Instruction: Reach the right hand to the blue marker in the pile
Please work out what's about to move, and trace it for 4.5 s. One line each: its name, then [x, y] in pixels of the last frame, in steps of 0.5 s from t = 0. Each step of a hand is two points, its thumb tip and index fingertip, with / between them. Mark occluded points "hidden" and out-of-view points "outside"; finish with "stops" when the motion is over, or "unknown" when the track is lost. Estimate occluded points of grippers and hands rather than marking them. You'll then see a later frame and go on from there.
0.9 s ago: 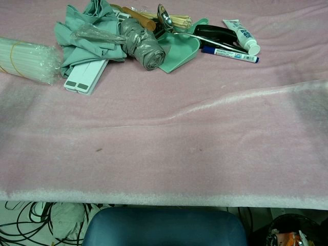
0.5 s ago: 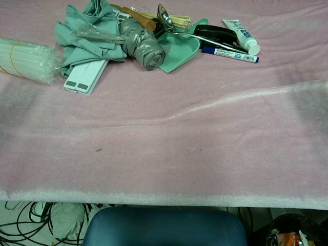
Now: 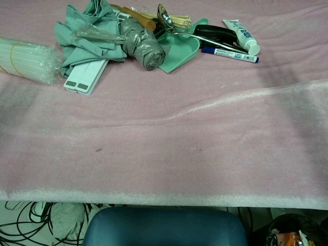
blue-capped white marker: [230, 54] [230, 54] [230, 54] [230, 54] [230, 54] [230, 56] [229, 57] [237, 53] [259, 39] [282, 26]
metal ladle with black handle: [198, 36] [198, 36] [198, 36] [198, 36] [198, 36] [199, 37] [199, 37] [201, 40] [207, 46] [213, 51]
right robot hand: outside [267, 13]/[248, 31] [254, 27]/[236, 37] [249, 42]/[236, 45] [250, 55]/[240, 50] [249, 61]/[241, 53] [245, 64]/[240, 54] [248, 56]/[247, 46] [270, 39]/[273, 28] [291, 21]/[298, 10]

